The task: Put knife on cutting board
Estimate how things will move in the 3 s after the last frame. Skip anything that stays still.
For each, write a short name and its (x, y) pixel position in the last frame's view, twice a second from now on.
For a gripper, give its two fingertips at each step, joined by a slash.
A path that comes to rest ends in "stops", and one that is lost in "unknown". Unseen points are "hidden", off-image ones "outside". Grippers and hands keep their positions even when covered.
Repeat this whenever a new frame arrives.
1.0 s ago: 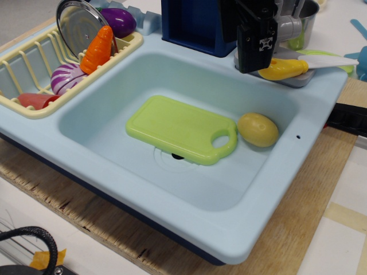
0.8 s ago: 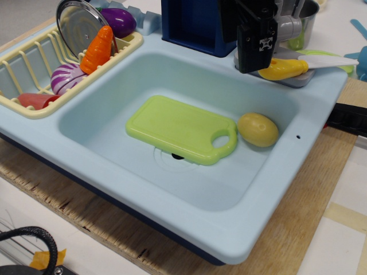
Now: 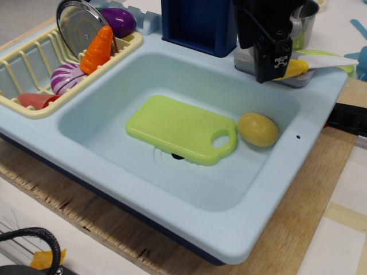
toy knife with yellow handle: (300, 65) (301, 65) (304, 64) (272, 80) (207, 90) (178, 109) (153, 139)
black robot gripper: (270, 79)/(250, 47) (282, 85)/(264, 56) (278, 88)/(270, 70) (243, 108)/(234, 89) (181, 121)/(173, 102) (157, 124)/(147, 99) (141, 129)/(126, 95)

